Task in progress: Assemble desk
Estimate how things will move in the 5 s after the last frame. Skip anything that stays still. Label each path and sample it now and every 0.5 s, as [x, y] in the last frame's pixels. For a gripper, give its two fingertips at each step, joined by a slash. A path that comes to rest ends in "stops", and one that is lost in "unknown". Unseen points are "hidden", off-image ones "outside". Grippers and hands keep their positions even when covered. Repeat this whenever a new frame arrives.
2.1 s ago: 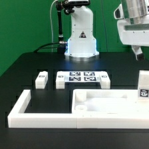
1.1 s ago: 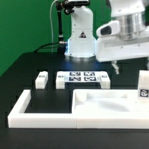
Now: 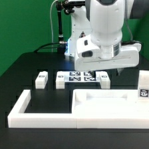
white desk leg: [105, 80] [105, 80] [105, 80] [105, 80] [105, 80] [104, 80] [101, 70] [98, 62] [95, 58] [92, 59] [88, 63]
gripper: [96, 77]/[115, 75] [97, 82]/[116, 80] [96, 82]/[114, 81] [96, 82]/[114, 81] [97, 82]/[112, 82] [100, 82]/[108, 82] [99, 77]/[107, 77] [91, 65]/[100, 64] [90, 56]/[100, 55] [87, 57]/[97, 56] [83, 55]/[94, 54]

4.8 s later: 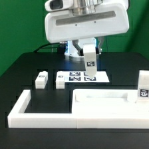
white desk leg: [90, 60] [85, 66] [78, 69] [79, 73] [80, 78] [81, 82] [81, 84] [81, 86] [80, 87] stops
gripper: [84, 56]/[95, 54] [78, 57]/[90, 57] [72, 60]/[84, 60] [75, 66]/[87, 66] [73, 68]/[85, 68] [75, 72]/[87, 72] [75, 75]/[87, 76] [75, 78]/[86, 79] [69, 78]/[93, 79] [68, 78]/[94, 79] [67, 80]/[93, 80]

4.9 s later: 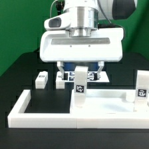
white desk leg: [80, 87] [80, 87] [82, 87] [81, 88] [79, 88] [89, 89] [94, 89] stops
gripper: [67, 79]/[93, 79] [69, 78]/[95, 76] [76, 78]/[88, 77] [76, 78]/[85, 79] [77, 77]/[80, 80] [76, 77]/[80, 81] [68, 77]/[87, 80] [73, 73]/[95, 74] [84, 74]/[108, 75] [93, 74]/[119, 75] [93, 75]/[119, 76]

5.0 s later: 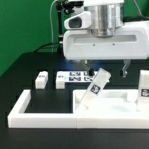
white desk leg: [94, 89] [94, 89] [93, 88] [89, 87] [84, 87] [84, 87] [84, 88] [80, 88] [79, 88] [77, 88] [76, 88]
white desk top with attached leg: [111, 102] [111, 102] [111, 102] [111, 102] [111, 102] [111, 102] [110, 102] [110, 102] [110, 102] [109, 102] [108, 102]
gripper: [93, 75]/[119, 76] [86, 78]/[112, 78] [87, 79]/[108, 79] [85, 78]/[99, 79] [75, 79]/[87, 79] [78, 79]/[85, 82] [78, 79]/[83, 83] [76, 74]/[95, 78] [69, 76]/[93, 77] [58, 76]/[84, 74] [66, 75]/[77, 75]

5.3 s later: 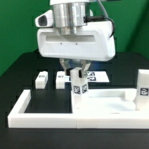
white desk leg: [79, 89] [82, 89] [83, 89] [83, 89] [83, 89] [85, 89] [85, 90] [82, 90] [83, 90] [82, 90] [81, 89]
gripper: [69, 75]/[79, 76] [77, 74]/[81, 77] [79, 74]/[80, 79] [72, 75]/[88, 78] [76, 74]/[102, 74] [80, 76]/[100, 76] [80, 75]/[90, 77] [74, 75]/[76, 77] [74, 75]/[76, 79] [73, 77]/[87, 77] [63, 78]/[87, 75]

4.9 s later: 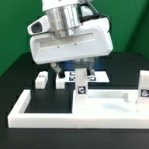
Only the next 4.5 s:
white desk leg: [81, 89] [79, 89] [75, 89] [79, 90] [83, 91] [83, 91] [83, 91] [81, 91] [83, 91] [83, 92]
white desk top with attached leg: [111, 103] [109, 102] [107, 101] [109, 102] [111, 102] stops
gripper: [66, 77]/[88, 76] [63, 78]/[86, 75] [69, 76]/[80, 76] [80, 76]/[84, 78] [84, 78]/[84, 81] [77, 79]/[90, 83] [69, 79]/[92, 80] [76, 79]/[85, 80] [81, 78]/[84, 81] [83, 79]/[82, 82]

